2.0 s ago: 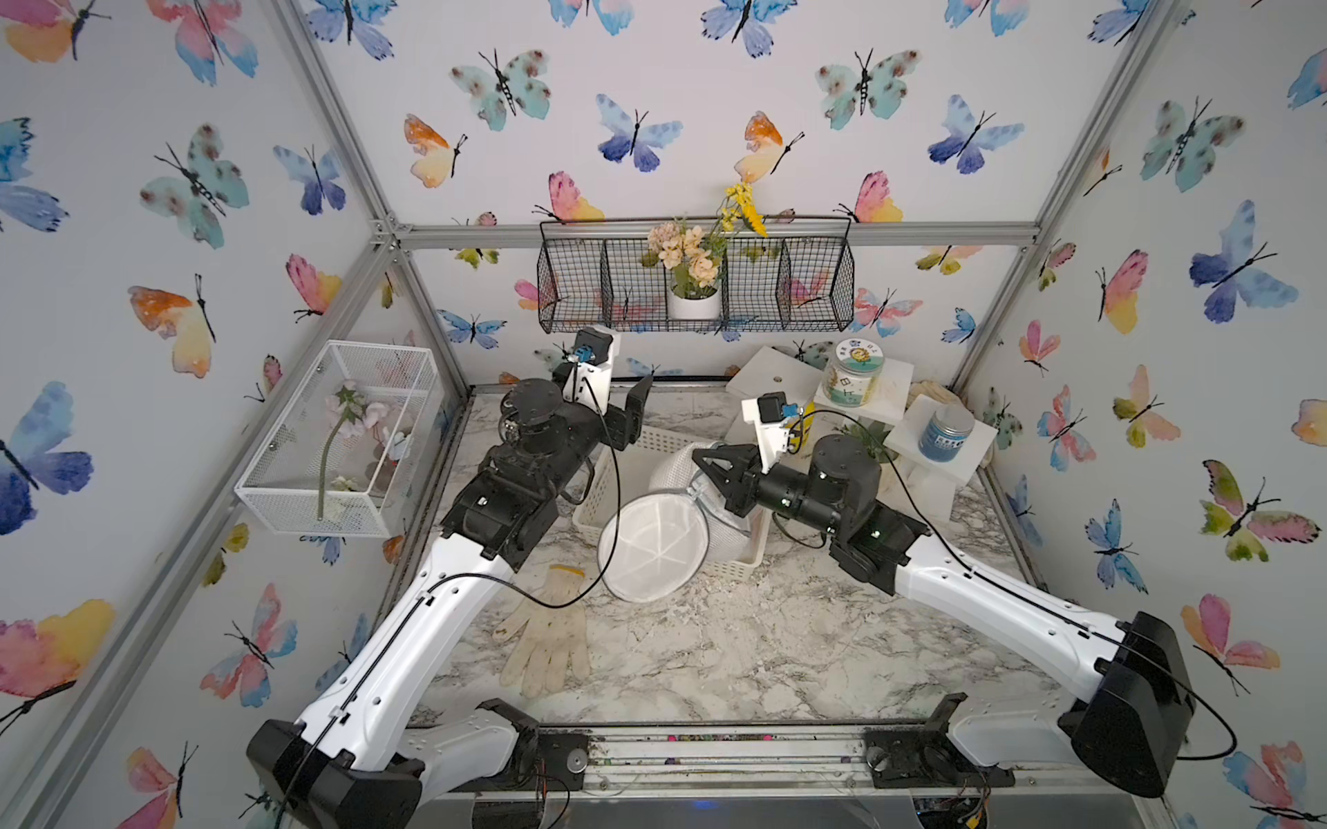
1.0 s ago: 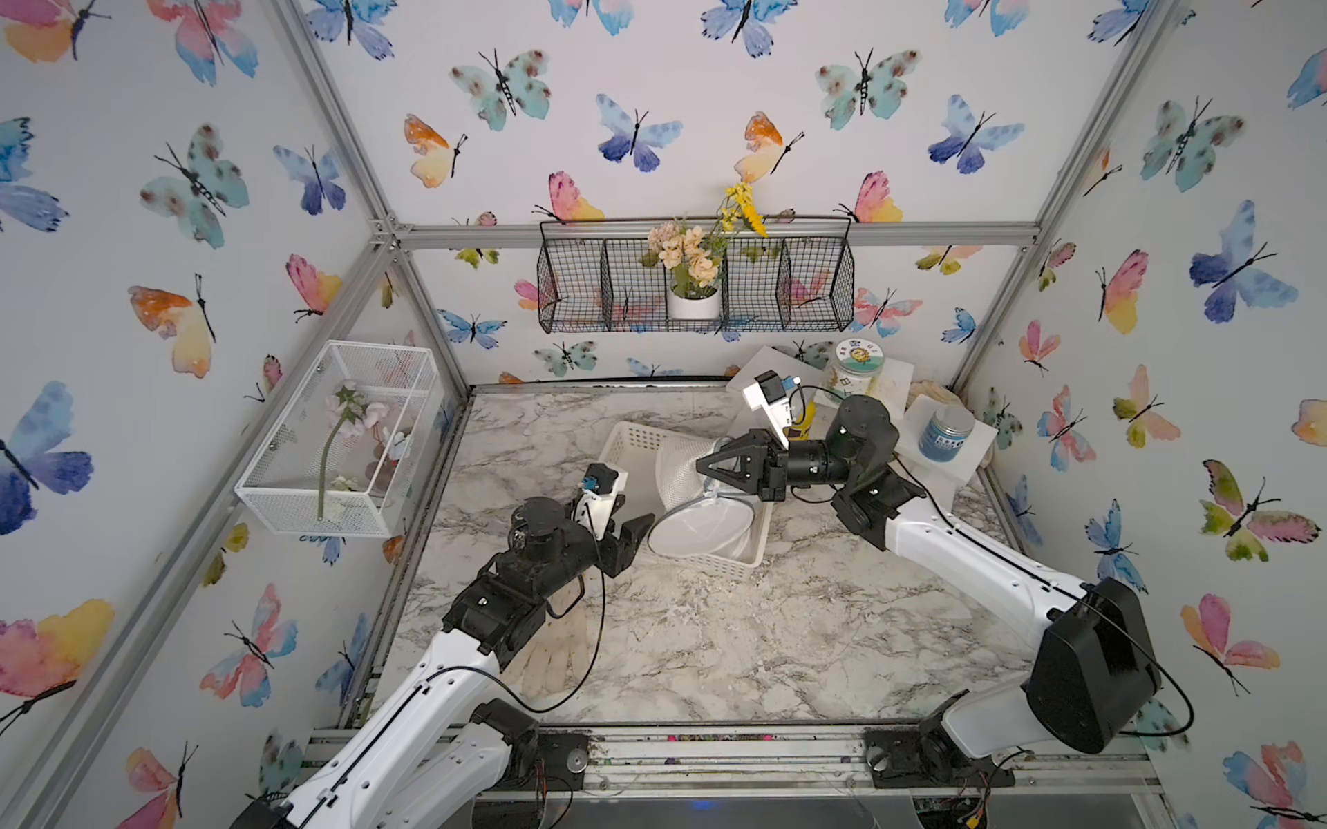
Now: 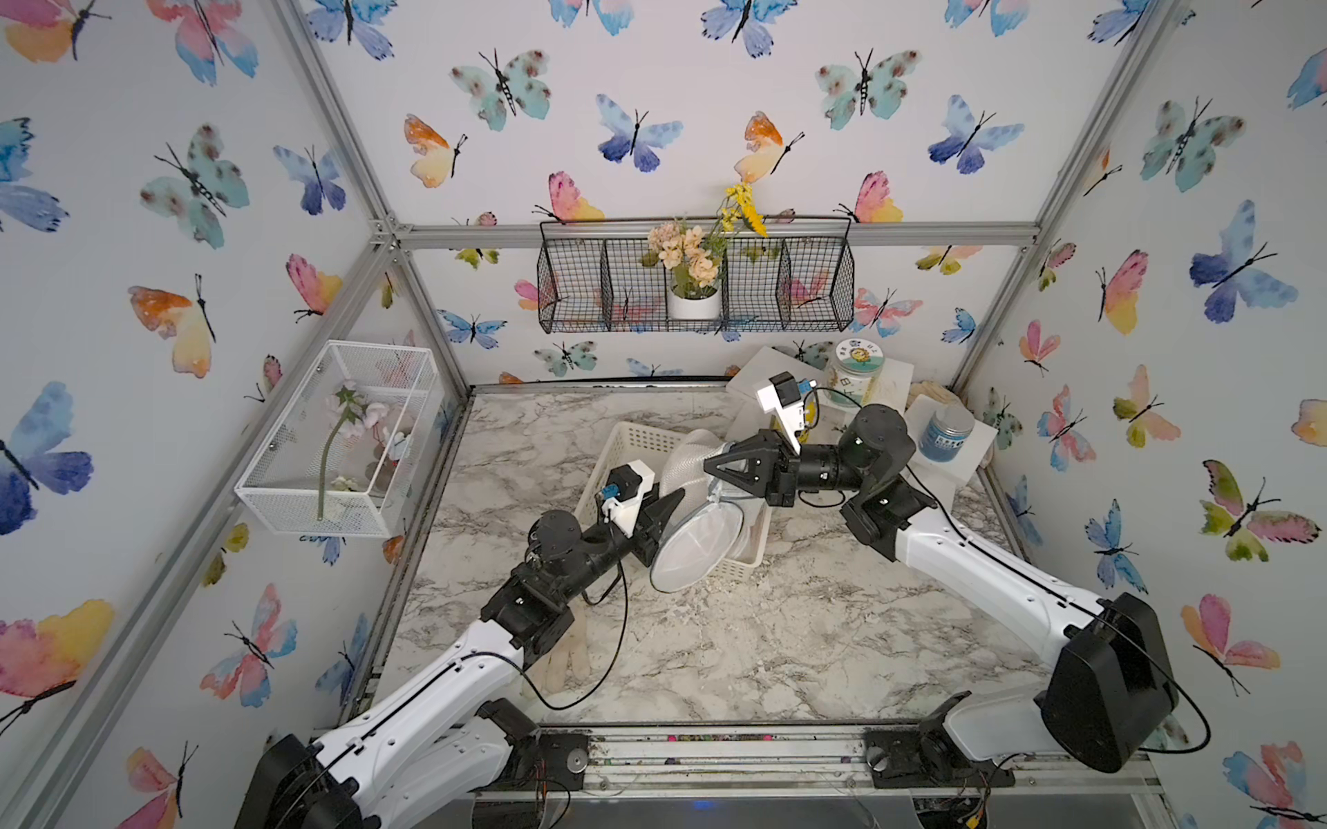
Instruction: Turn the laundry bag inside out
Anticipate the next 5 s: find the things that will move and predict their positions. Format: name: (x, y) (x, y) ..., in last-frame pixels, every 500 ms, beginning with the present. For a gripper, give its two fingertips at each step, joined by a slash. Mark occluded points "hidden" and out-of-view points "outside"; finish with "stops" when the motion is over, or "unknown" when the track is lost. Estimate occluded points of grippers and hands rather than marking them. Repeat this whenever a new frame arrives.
white mesh laundry bag with blue-grey trim: (695, 514) (681, 502) (639, 497) (649, 494) (649, 499) (675, 516) (701, 533) (710, 501) stops
robot's left gripper: (674, 484)/(683, 491) (647, 427)/(649, 429) (622, 421)/(623, 423) (622, 418)/(623, 421) (630, 415)/(632, 418) (634, 417)/(635, 419) (596, 390)/(644, 431) (564, 367)/(624, 403) (601, 410)/(647, 448) (664, 456)/(690, 511) (693, 472)/(709, 509)
robot's right gripper: (707, 465)/(707, 465) (714, 446)/(724, 435) (714, 479)/(728, 464) (665, 488)/(677, 475) (649, 466)/(661, 457) (659, 454)/(659, 454) (683, 474)/(683, 474) (707, 467)/(708, 467) stops

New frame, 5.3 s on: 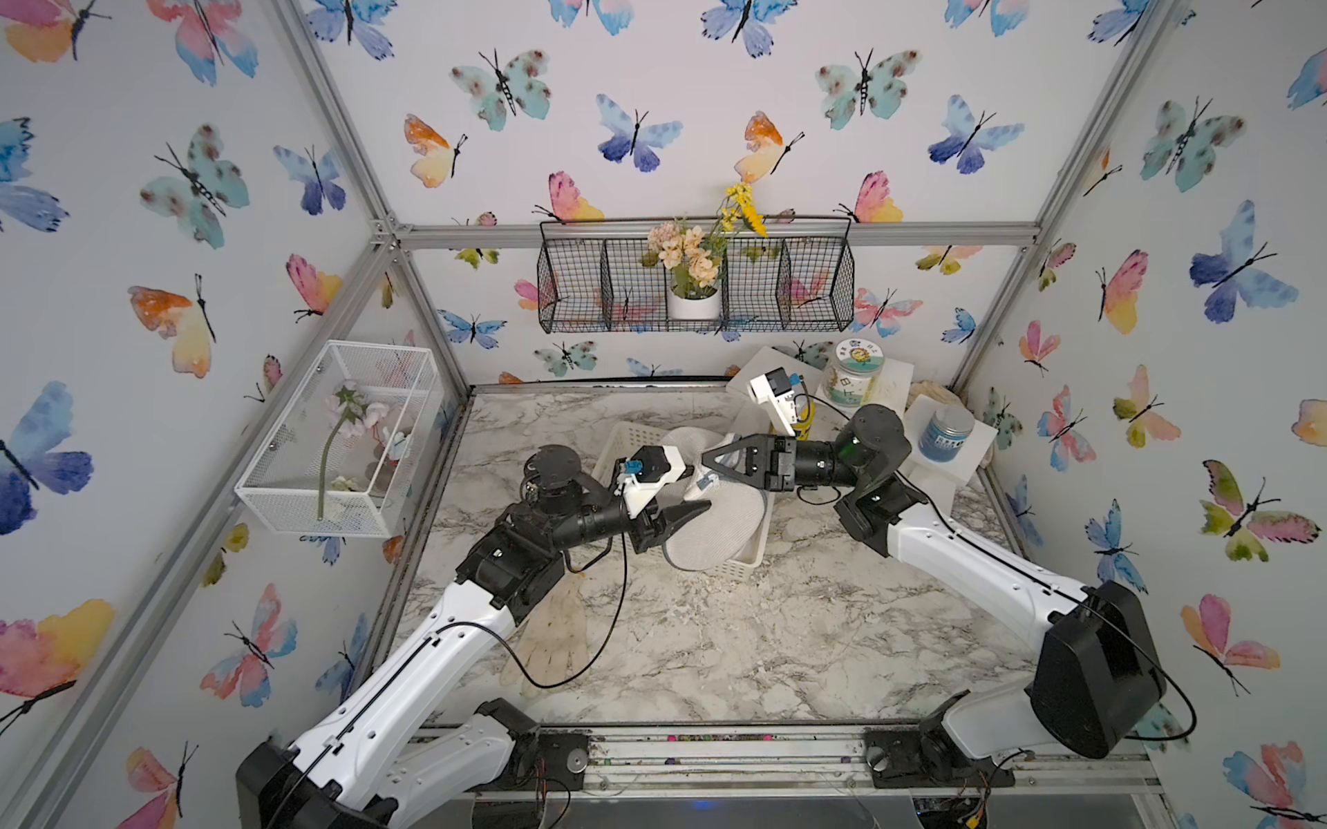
white mesh laundry bag with blue-grey trim: (709, 508) (709, 507) (704, 503) (700, 499) (704, 497) (704, 500) (701, 506) (699, 515) (698, 551) (699, 565) (704, 585)
robot's left gripper: (695, 471)/(709, 504) (702, 479)/(706, 488) (700, 479)/(702, 481) (695, 468)/(697, 470) (700, 465)/(702, 467) (702, 463)/(704, 466) (699, 467)/(701, 469) (692, 482)/(694, 485) (689, 536)/(701, 554) (665, 540)/(687, 573) (675, 542)/(690, 570)
robot's right gripper: (703, 462)/(703, 462) (701, 462)/(701, 462) (727, 440)/(739, 433) (715, 472)/(720, 470) (706, 469)/(708, 466) (708, 460)/(708, 460) (719, 456)/(719, 456) (734, 470)/(734, 470) (718, 523)/(718, 523) (708, 544)/(708, 544) (689, 546)/(689, 546)

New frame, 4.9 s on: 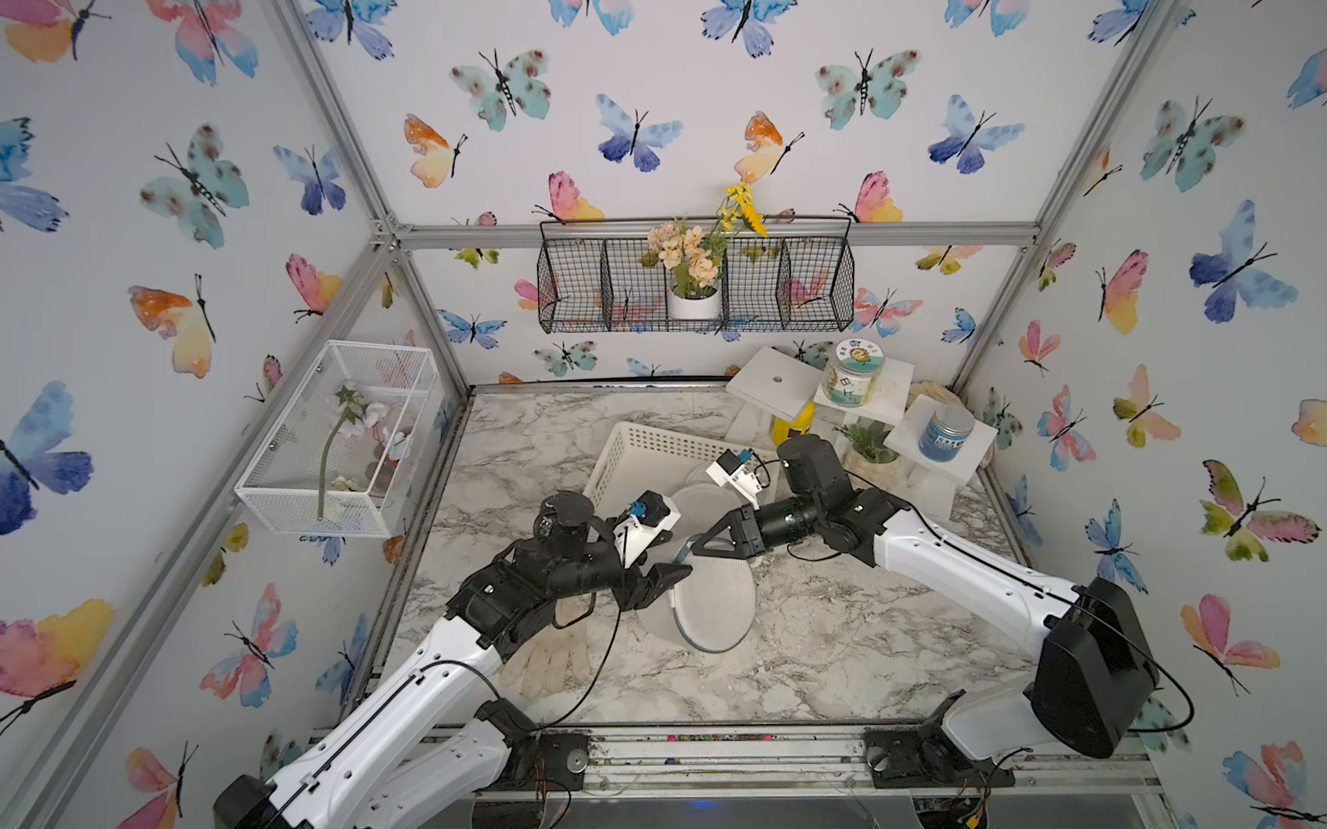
white mesh laundry bag with blue-grey trim: (707, 587) (693, 580) (692, 580) (690, 591) (697, 603) (699, 609) (699, 610) (690, 616) (693, 621) (717, 611) (715, 610)
robot's left gripper: (672, 538)/(690, 571) (680, 554)/(681, 556) (680, 554)/(681, 556) (662, 565)/(681, 594) (682, 568)/(700, 601) (684, 569)/(695, 590) (686, 583)/(687, 584) (671, 598)/(672, 599) (663, 580)/(681, 609) (687, 572)/(703, 602) (696, 581)/(700, 587)
robot's right gripper: (691, 547)/(691, 547) (688, 544)/(688, 544) (712, 536)/(712, 536) (724, 557)/(724, 557) (701, 566)/(702, 566) (695, 573)/(695, 573) (695, 570)/(696, 570) (723, 584)/(723, 584) (717, 576)/(717, 576) (702, 574)/(702, 574) (704, 570)/(704, 570)

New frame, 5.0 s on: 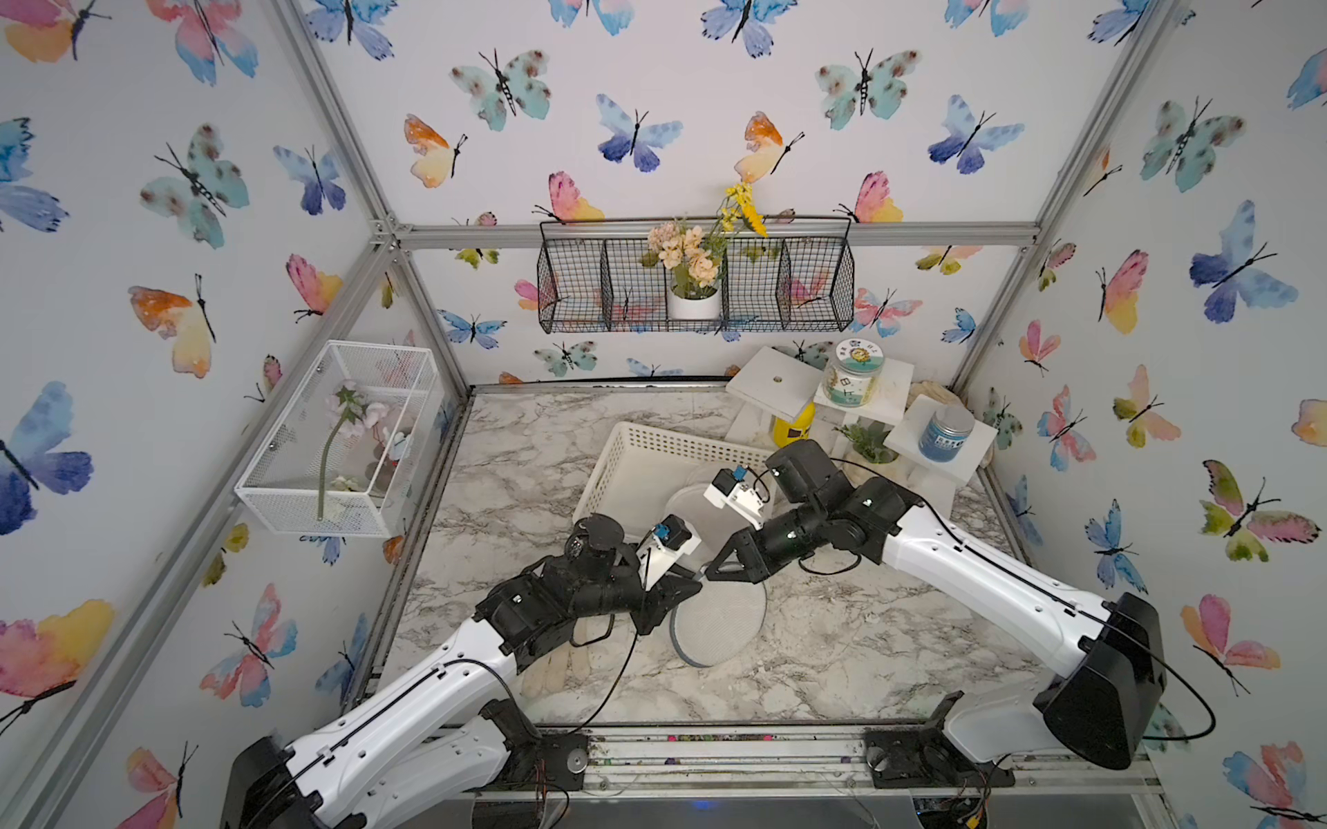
robot's left gripper: (696, 580)/(701, 588) (691, 585)/(692, 587) (674, 586)/(685, 604) (685, 568)/(703, 600) (699, 577)/(710, 598) (700, 593)/(701, 594) (689, 596)/(698, 615) (696, 584)/(710, 610) (710, 600)/(711, 602) stops
robot's right gripper: (704, 571)/(704, 571) (729, 558)/(729, 558) (749, 579)/(750, 579) (725, 569)/(725, 569) (713, 574)/(713, 574) (726, 563)/(727, 563) (750, 579)/(751, 579) (721, 586)/(721, 586) (720, 582)/(720, 582) (727, 582)/(727, 582) (727, 582)/(747, 572)

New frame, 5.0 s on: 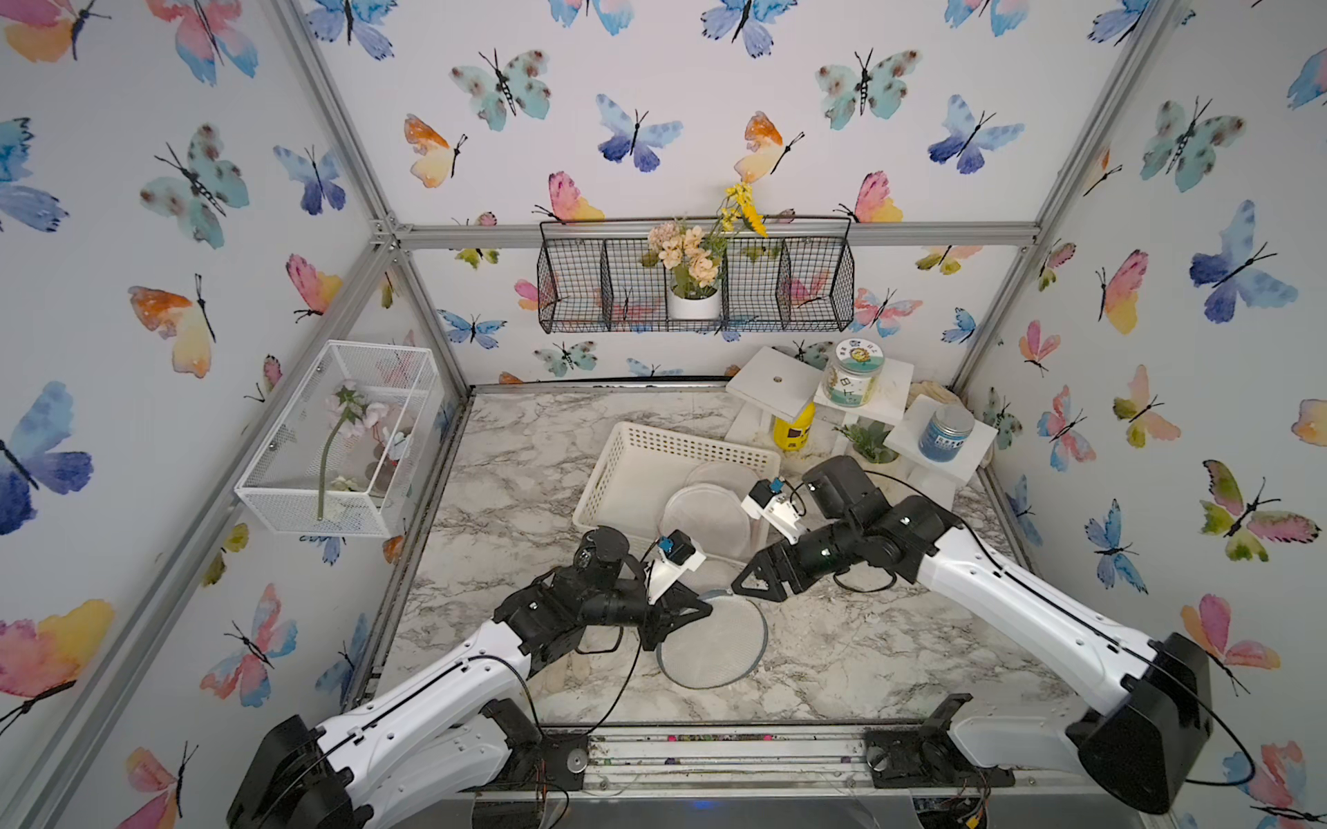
white mesh laundry bag with blue-grey trim: (711, 634) (713, 640) (709, 642) (657, 630) (620, 638) (631, 645) stops
white mesh laundry bag with pink trim: (709, 518) (709, 518) (709, 518) (709, 518) (709, 518) (709, 518) (709, 518) (709, 518) (705, 514) (699, 481) (706, 442)
robot's left gripper: (710, 608)/(711, 610) (712, 612)/(713, 614) (700, 579)/(715, 608) (583, 453)/(639, 467) (525, 492)/(581, 480) (532, 490)/(589, 476) (570, 489)/(617, 479) (626, 491)/(670, 489) (623, 484)/(668, 485) (639, 465)/(681, 487) (695, 446)/(729, 500)
robot's right gripper: (729, 586)/(750, 574) (743, 633)/(750, 618) (735, 612)/(735, 611) (683, 599)/(683, 598) (636, 604)/(637, 603) (644, 591)/(666, 580) (688, 484)/(716, 477) (714, 491)/(742, 487) (717, 493)/(728, 490) (720, 443)/(721, 443) (738, 424)/(739, 424)

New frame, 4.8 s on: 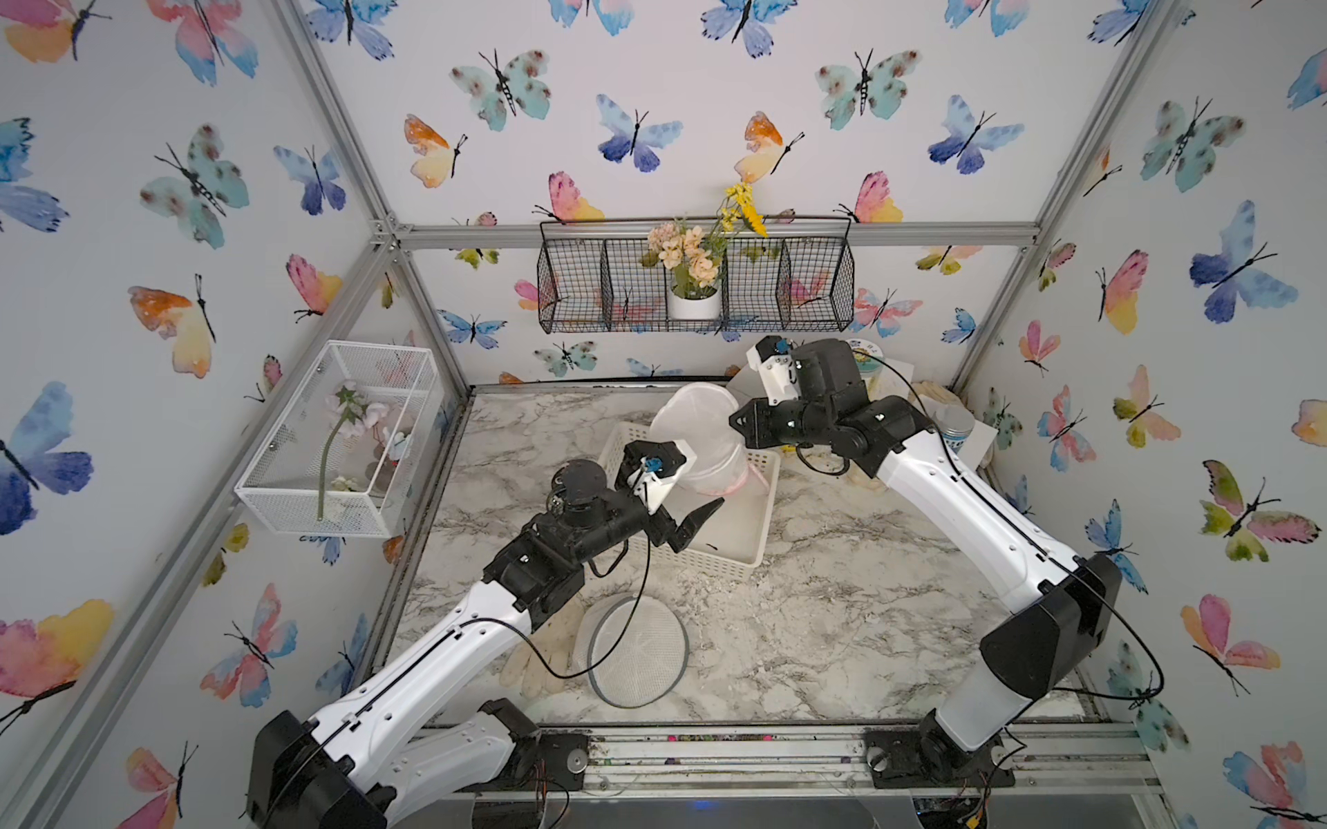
white mesh laundry bag with pink trim: (699, 441) (717, 444) (721, 439) (707, 448) (693, 456) (701, 456) (704, 467) (721, 522) (742, 520) (724, 555) (719, 518)
robot's left gripper: (682, 448)/(721, 500) (702, 439)/(728, 487) (715, 453)/(723, 472) (717, 452)/(718, 453) (691, 442)/(692, 443) (695, 440)/(696, 441) (694, 440)/(695, 441) (703, 494)/(703, 496) (703, 517)/(703, 519) (698, 519)/(699, 520) (697, 490)/(697, 491)
robot's right gripper: (730, 417)/(731, 417) (752, 421)/(754, 421) (756, 418)/(757, 418) (746, 410)/(772, 407) (748, 515)/(768, 482) (717, 506)/(736, 473) (741, 463)/(742, 462) (735, 453)/(736, 452) (727, 459)/(731, 445) (733, 483)/(739, 452) (768, 482)/(791, 443)

